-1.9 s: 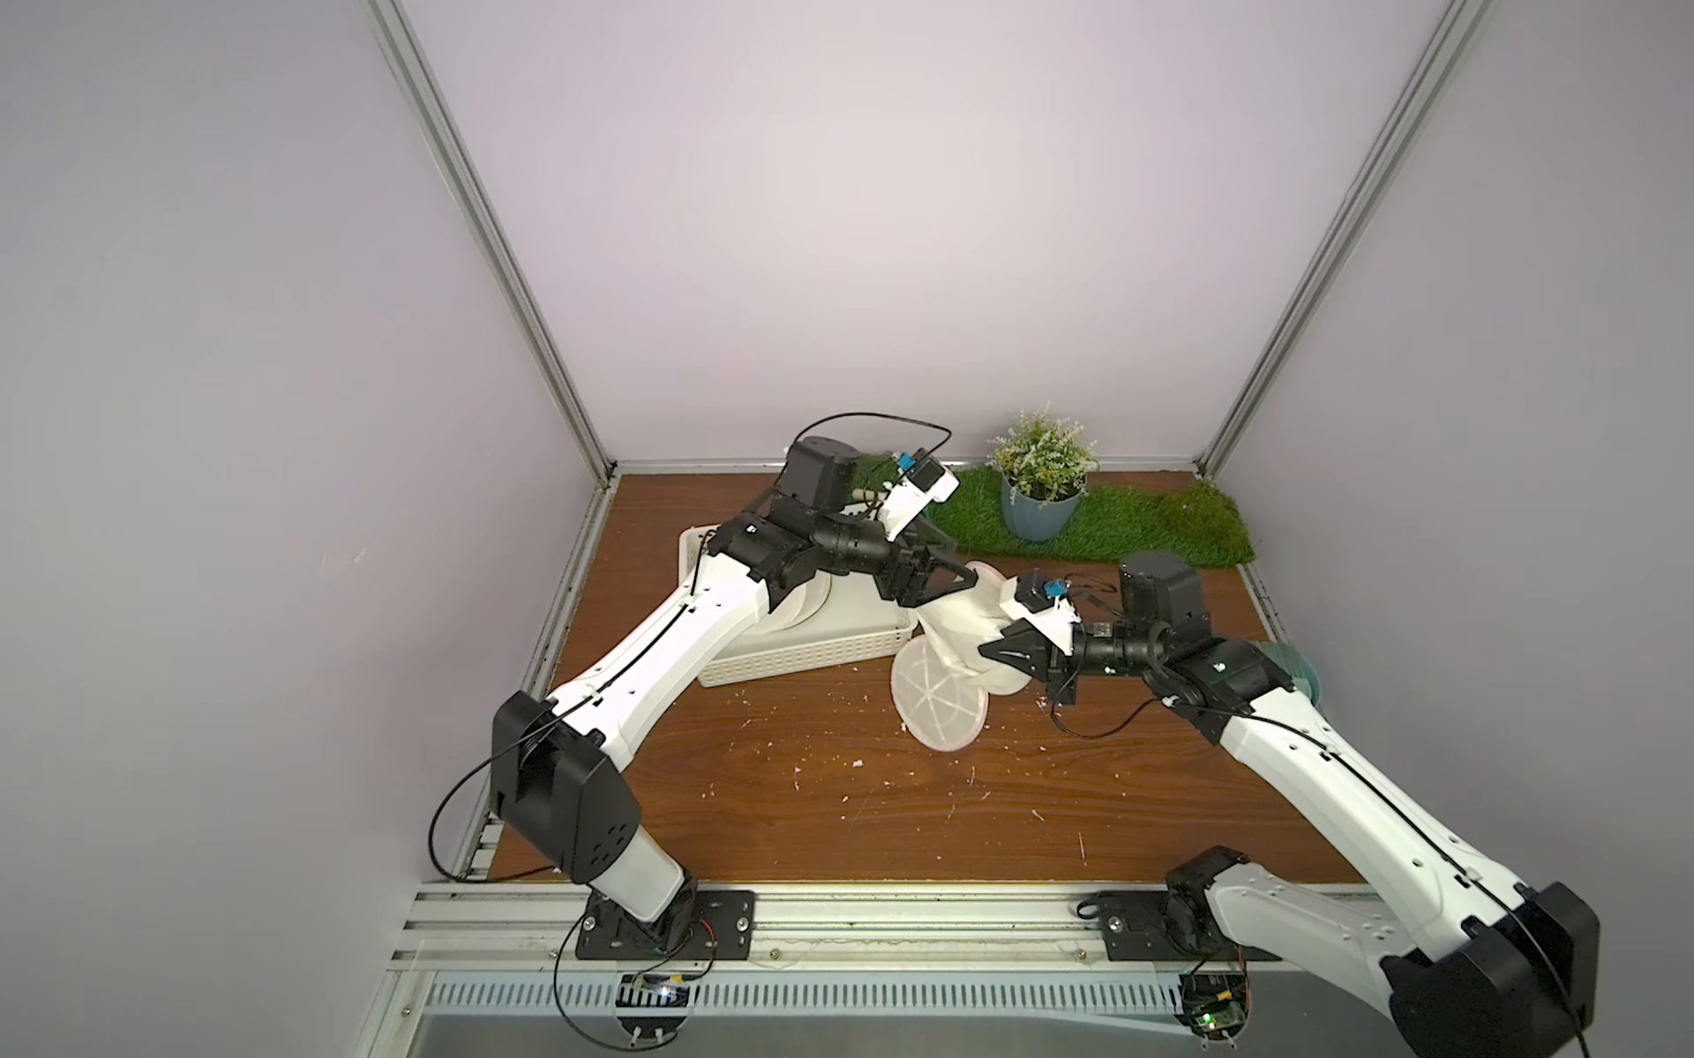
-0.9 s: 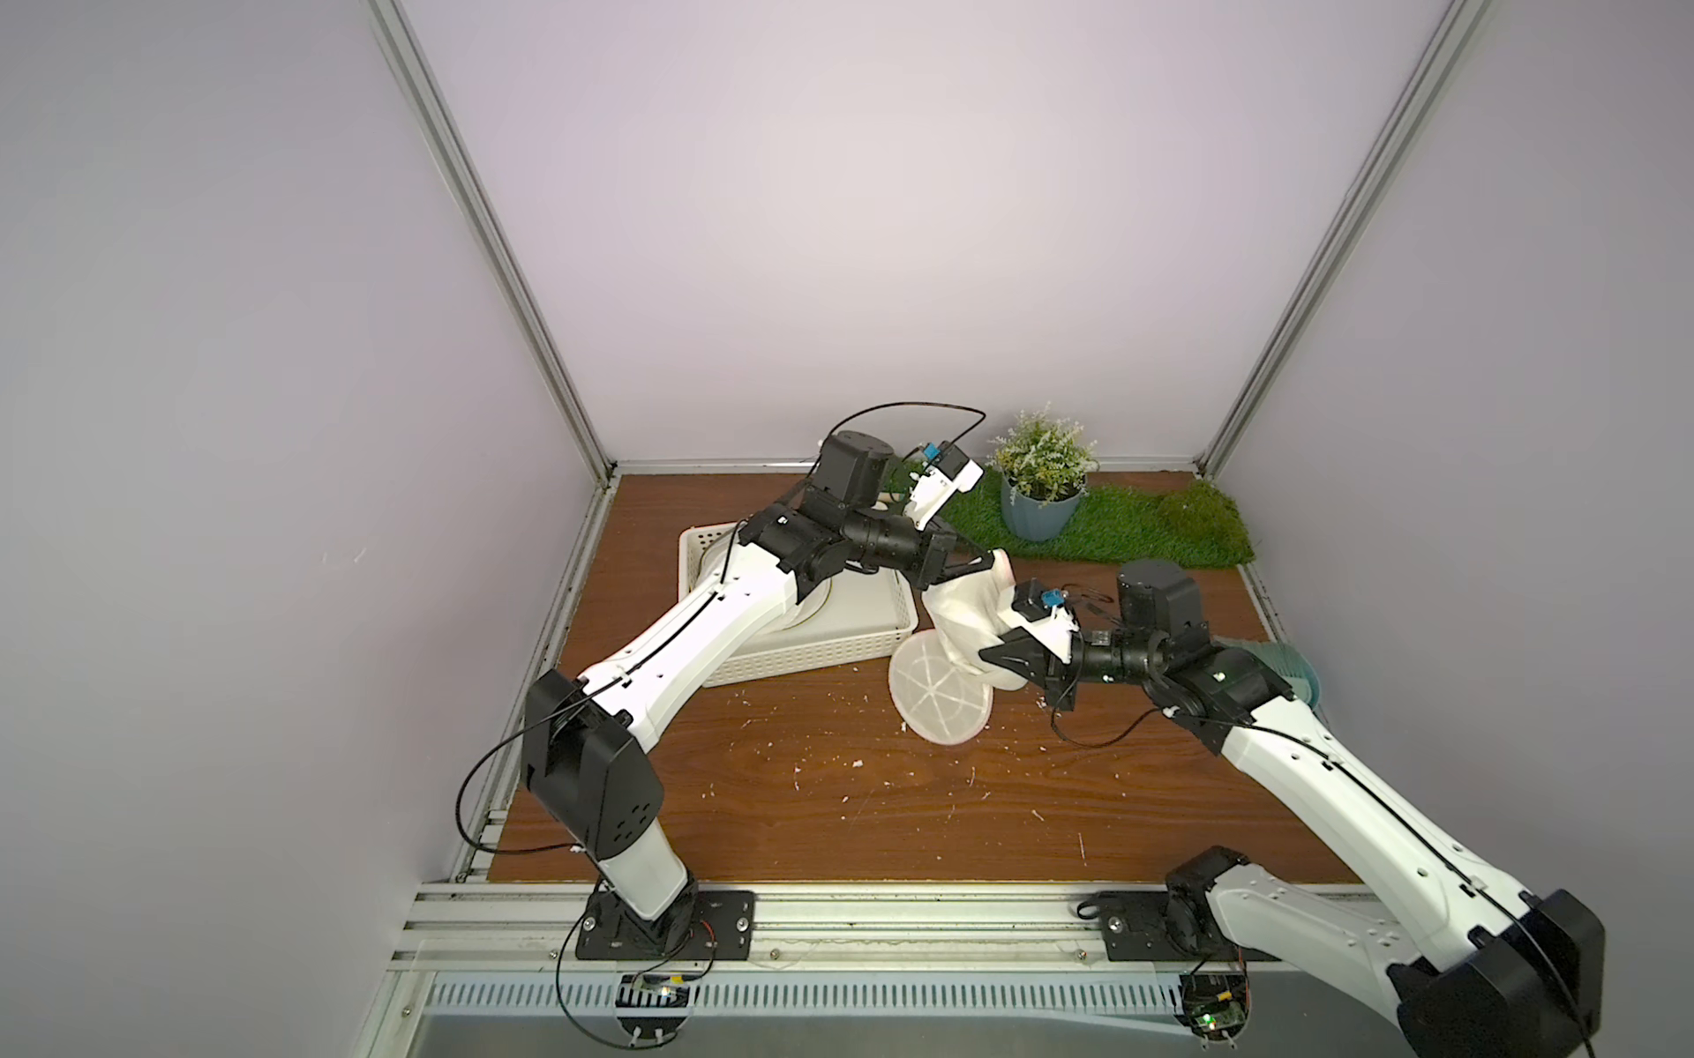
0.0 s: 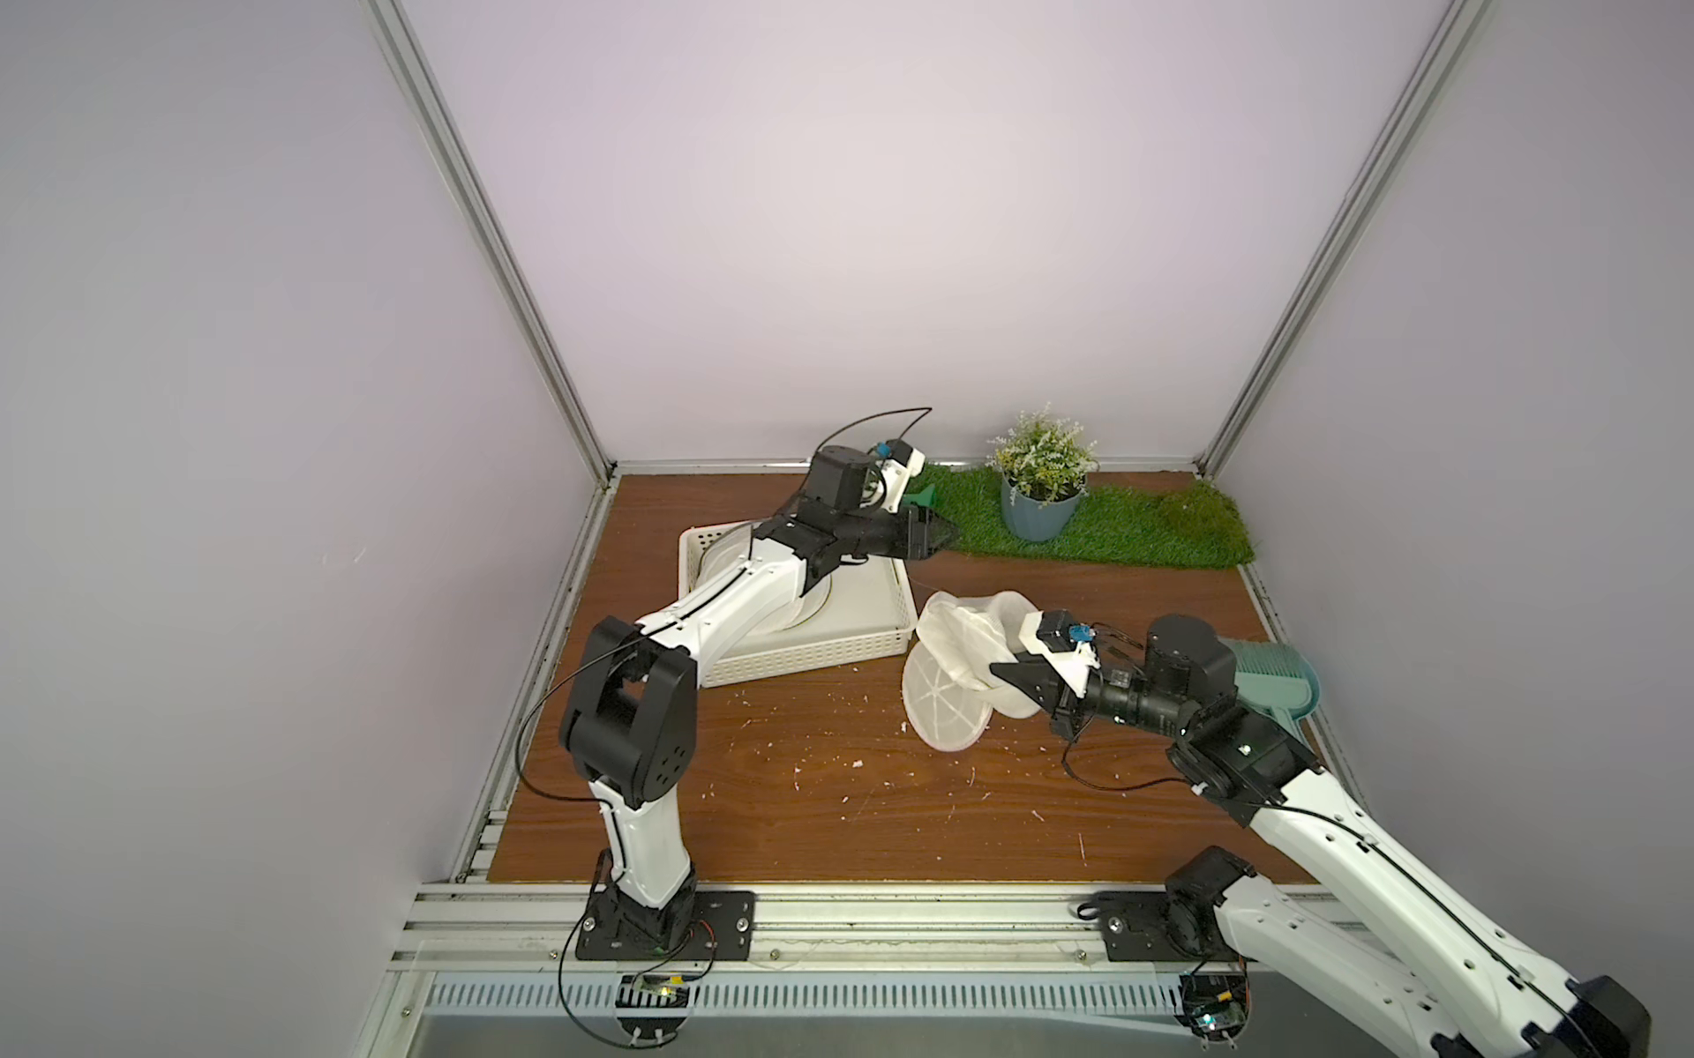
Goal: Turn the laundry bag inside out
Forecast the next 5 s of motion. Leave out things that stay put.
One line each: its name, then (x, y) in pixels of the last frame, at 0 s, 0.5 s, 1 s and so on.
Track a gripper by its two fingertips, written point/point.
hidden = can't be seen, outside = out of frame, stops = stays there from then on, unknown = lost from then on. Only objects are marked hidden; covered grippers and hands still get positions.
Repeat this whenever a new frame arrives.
white mesh laundry bag with pink trim: (966, 664) (966, 656) (961, 653) (955, 650) (953, 646) (954, 644) (955, 641) (961, 634) (971, 623) (980, 613) (976, 583)
robot's left gripper: (939, 529)/(961, 531) (908, 476)/(932, 524) (950, 572)/(947, 629) (948, 612)/(946, 625) (947, 620)/(947, 621) (943, 617)/(943, 618) (944, 614)/(944, 615) (941, 613)/(941, 614) (946, 626)/(946, 627) (977, 601)/(977, 603) (954, 542)/(954, 543)
robot's right gripper: (991, 665)/(992, 663) (992, 645)/(992, 643) (971, 642)/(971, 640) (964, 633)/(964, 632) (991, 602)/(1011, 566) (1019, 701)/(1040, 671) (1000, 684)/(1012, 662) (1000, 659)/(1000, 659) (1034, 584)/(1034, 584) (1004, 585)/(1011, 577) (1049, 594)/(1087, 580)

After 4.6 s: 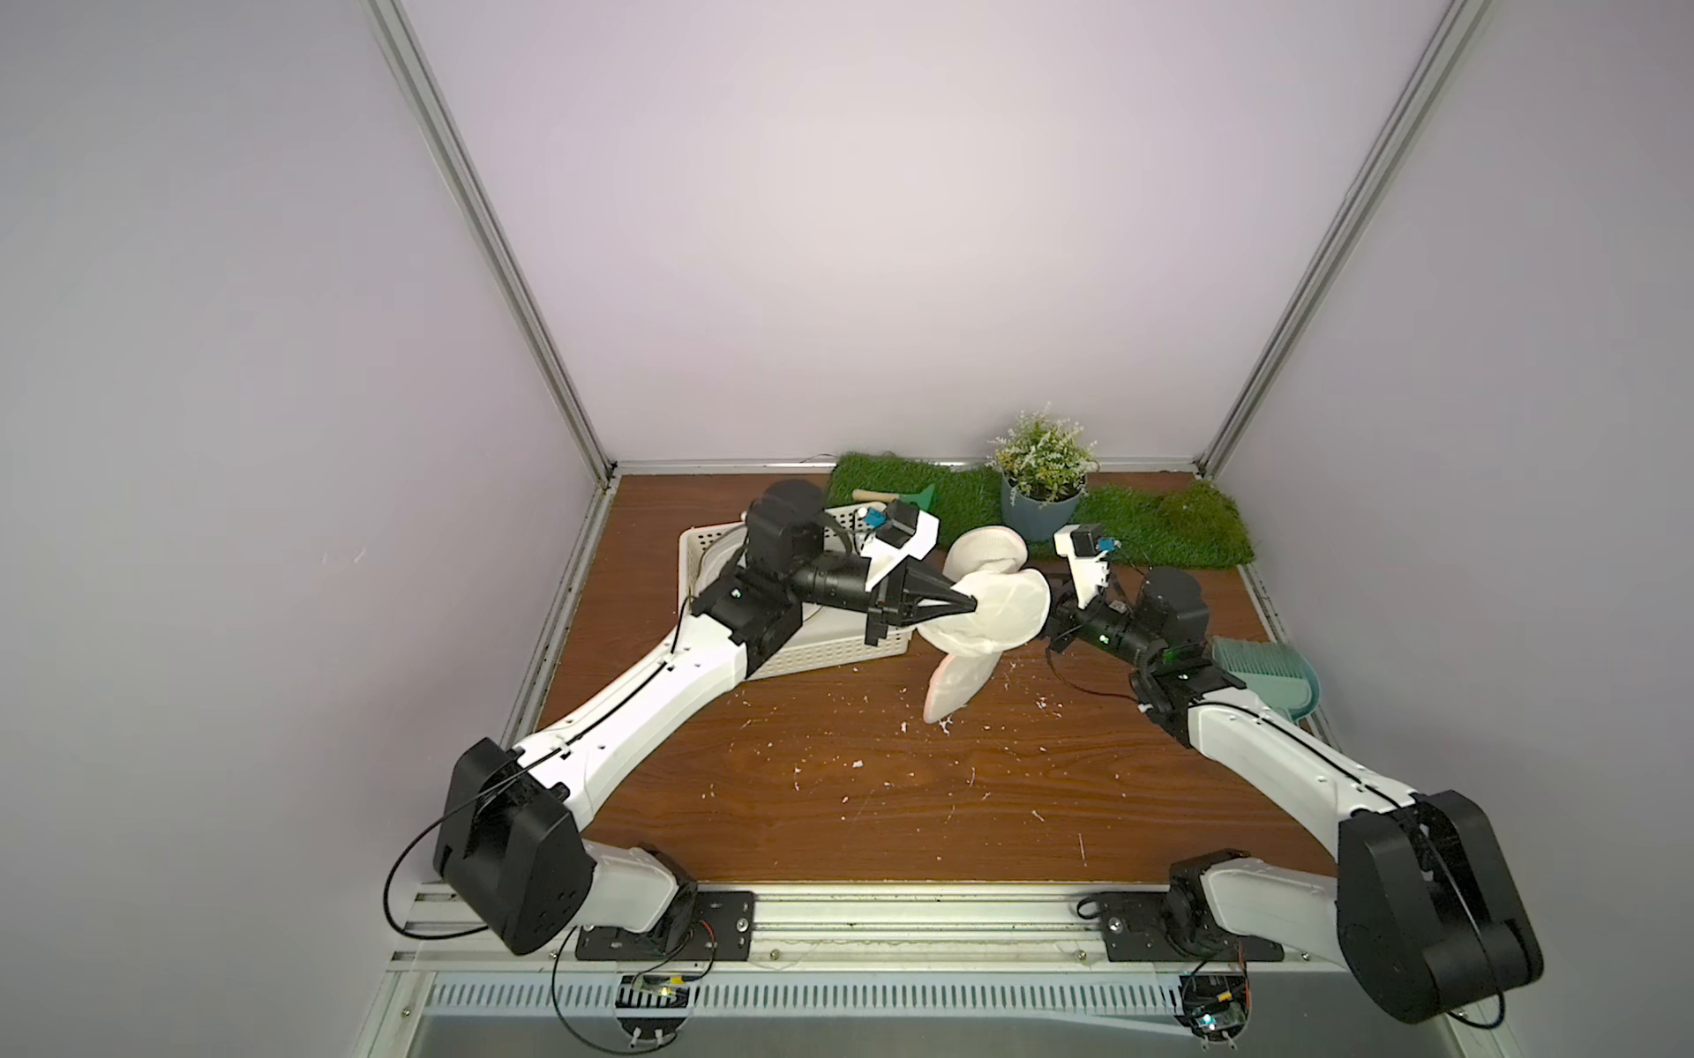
white mesh laundry bag with pink trim: (982, 611) (972, 571) (963, 531) (965, 519) (973, 524) (996, 566) (1003, 598) (1001, 623) (998, 626) (1016, 607) (1012, 615)
robot's left gripper: (974, 602)/(974, 603) (946, 524)/(946, 525) (929, 480)/(930, 480) (925, 466)/(925, 466) (951, 451)/(950, 451) (958, 496)/(958, 495) (970, 530)/(970, 529) (973, 546)/(973, 542) (921, 539)/(928, 514) (829, 576)/(867, 589) (932, 651)/(958, 694)
robot's right gripper: (1004, 585)/(1019, 574) (1053, 608)/(1092, 591) (984, 625)/(1016, 590) (980, 557)/(981, 557) (977, 563)/(1002, 548) (1055, 608)/(1094, 586) (1034, 581)/(1074, 550) (1028, 593)/(1043, 576) (1042, 597)/(1044, 596) (1079, 586)/(1080, 586) (1065, 588)/(1066, 588)

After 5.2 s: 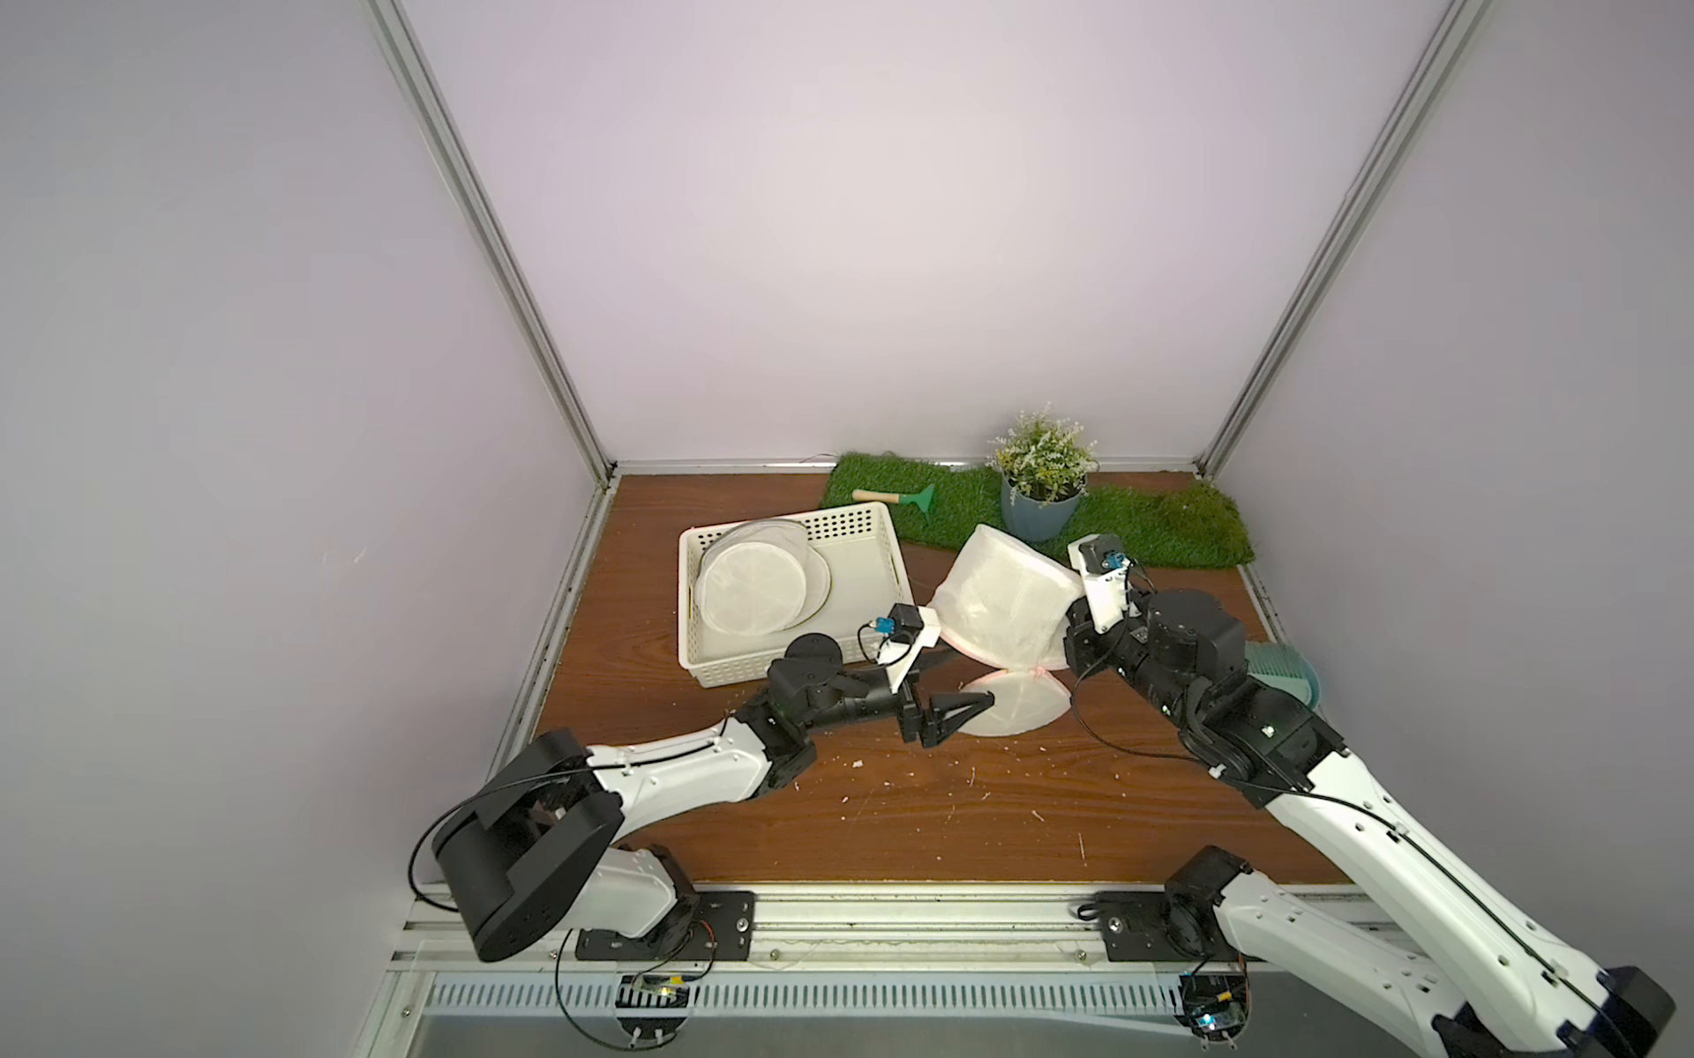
white mesh laundry bag with pink trim: (1008, 622) (1006, 617) (1002, 613) (998, 612) (998, 618) (988, 639) (977, 660) (968, 677) stops
robot's left gripper: (971, 648)/(992, 700) (1006, 650)/(1019, 687) (1019, 655)/(1025, 674) (1028, 652)/(1033, 666) (1034, 658)/(1035, 659) (1024, 682)/(1024, 682) (1017, 660)/(1017, 660) (1017, 648)/(1017, 648) stops
robot's right gripper: (1057, 589)/(1058, 588) (1050, 587)/(1051, 586) (1048, 584)/(1049, 583) (1044, 580)/(1045, 580) (1041, 582)/(1043, 581) (1025, 618)/(1052, 609) (1038, 654)/(1061, 650) (1019, 675)/(1032, 668) (1025, 667)/(1039, 654) (1023, 660)/(1034, 644) (1020, 656)/(1031, 640)

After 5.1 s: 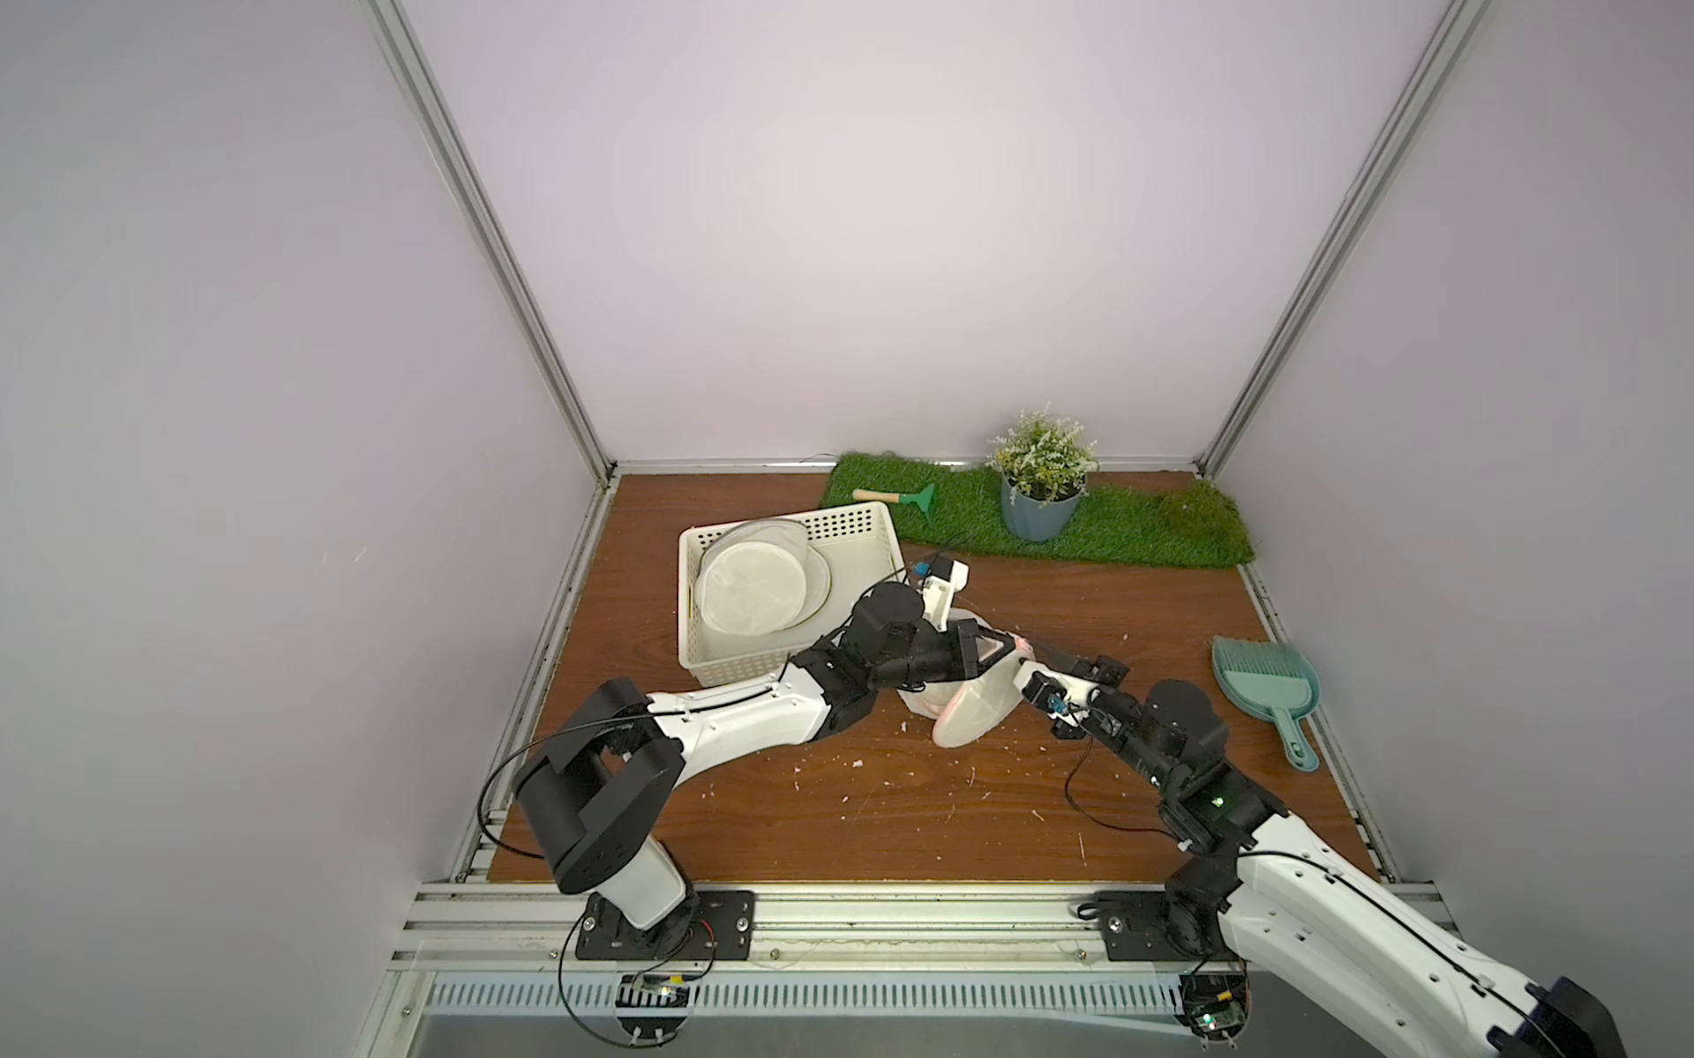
robot's left gripper: (1013, 645)/(1013, 645) (1013, 645)/(1014, 644) (1015, 643)/(1016, 643) (1012, 644)/(1013, 644) (1009, 633)/(1009, 633) (994, 632)/(995, 632) (988, 631)/(989, 631) (981, 625)/(992, 632) (932, 668)/(958, 677) (916, 656)/(945, 682) (956, 630)/(977, 681)

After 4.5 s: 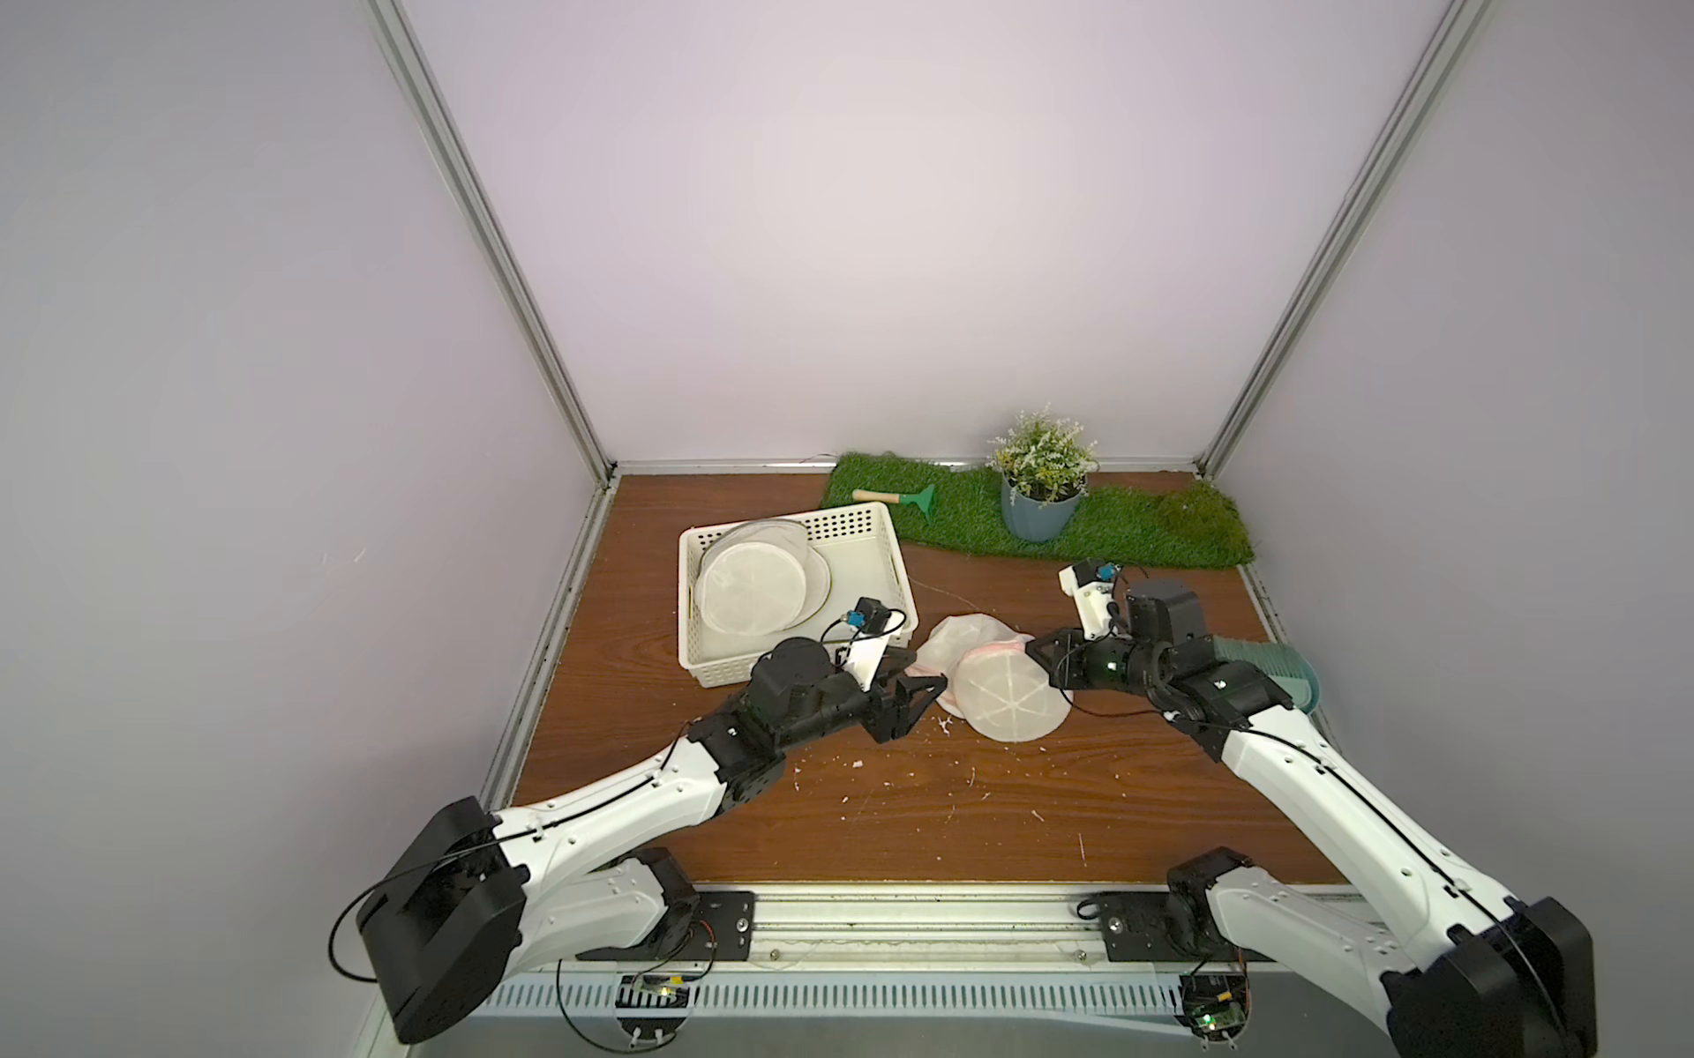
white mesh laundry bag with pink trim: (993, 677) (988, 678) (984, 679) (979, 680) (974, 674) (965, 655) (956, 652) stops
robot's left gripper: (916, 656)/(945, 682) (956, 630)/(977, 681) (956, 609)/(965, 662) (970, 644)/(966, 675) (967, 662)/(966, 670) (959, 665)/(959, 667) (936, 676)/(936, 678) (925, 694)/(925, 696) stops
robot's right gripper: (1027, 645)/(1027, 645) (1000, 647)/(1000, 647) (993, 655)/(994, 655) (990, 656)/(990, 656) (994, 653)/(994, 653) (1009, 640)/(1009, 640) (1036, 644)/(1036, 644) (996, 651)/(1015, 653) (982, 652)/(990, 654) (977, 664)/(981, 667) (977, 673)/(982, 676)

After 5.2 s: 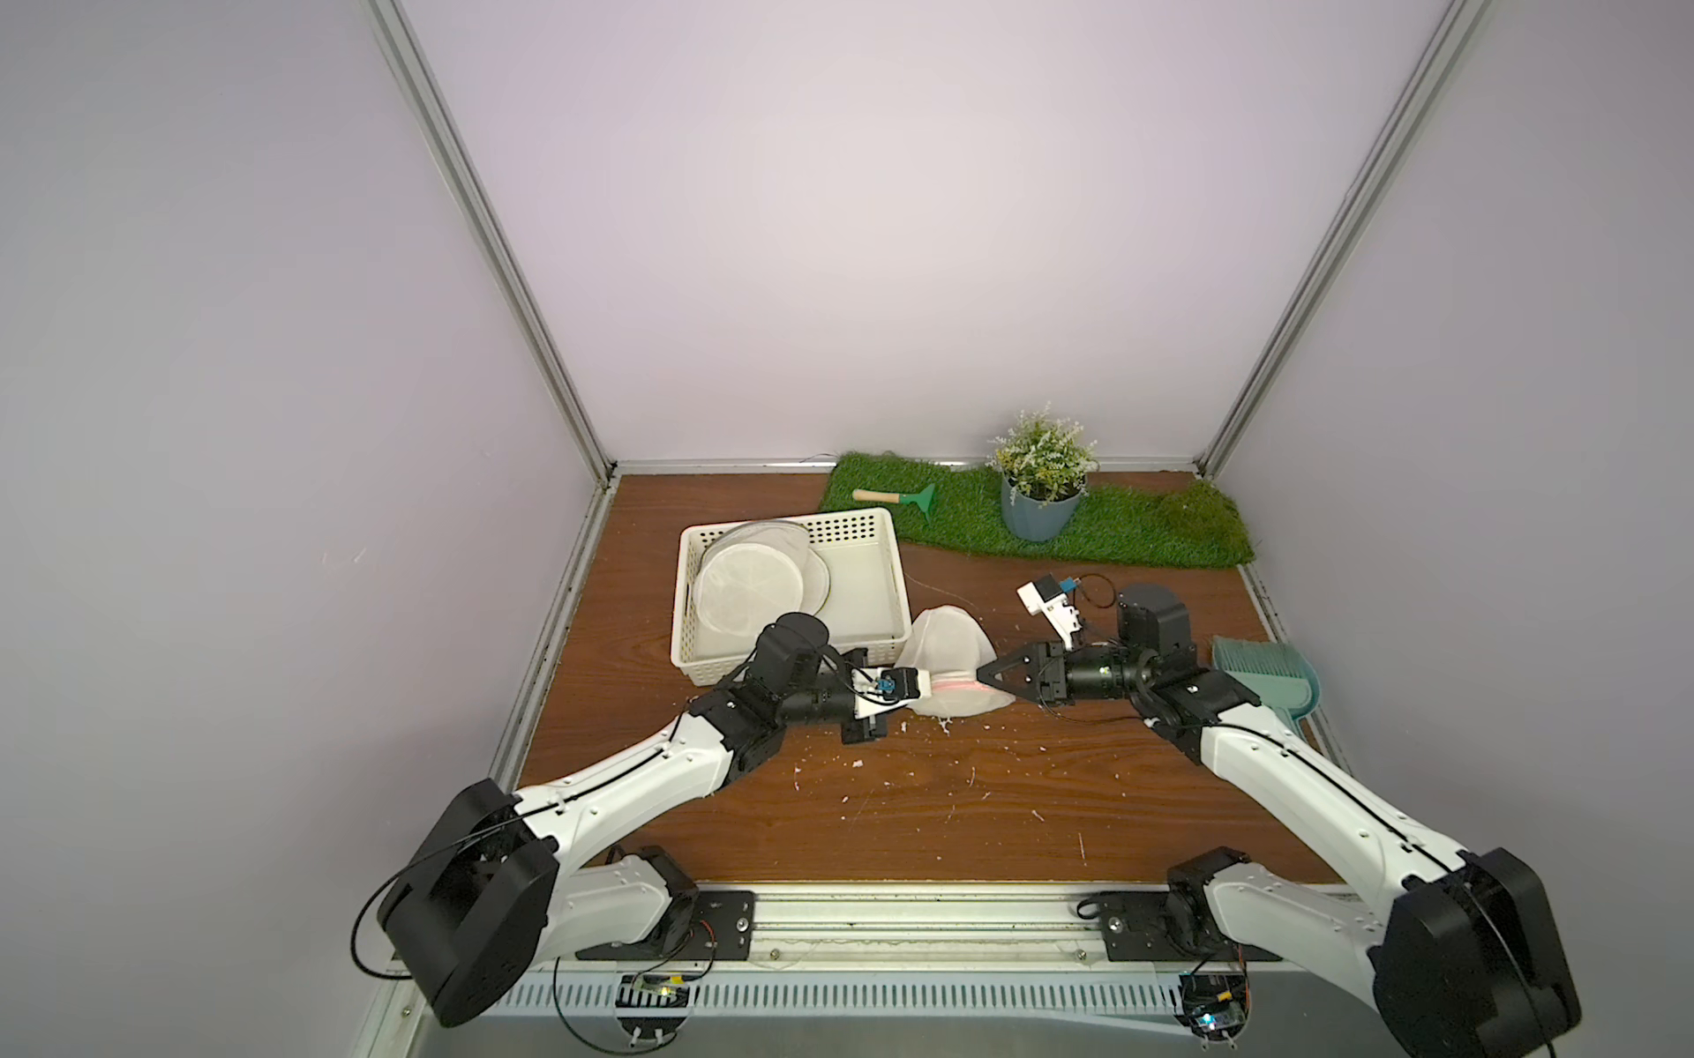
white mesh laundry bag with pink trim: (953, 664) (953, 664) (956, 664) (959, 664) (958, 661) (949, 657) (945, 652) (963, 643) (996, 659) (985, 684) (966, 669)
robot's left gripper: (926, 692)/(926, 694) (926, 691)/(926, 693) (924, 692)/(925, 694) (923, 687)/(923, 689) (923, 644)/(941, 693) (951, 642)/(968, 686) (953, 672)/(954, 675) (944, 672)/(945, 674) (941, 646)/(964, 690) (969, 659)/(987, 693) (985, 672)/(986, 674)
robot's right gripper: (977, 674)/(981, 676) (978, 677)/(980, 677) (982, 673)/(982, 673) (1010, 668)/(1010, 668) (1002, 654)/(1002, 654) (967, 643)/(968, 643) (967, 651)/(967, 651) (1024, 646)/(1024, 646) (1016, 635)/(1017, 635) (988, 655)/(989, 655) (986, 646)/(987, 646)

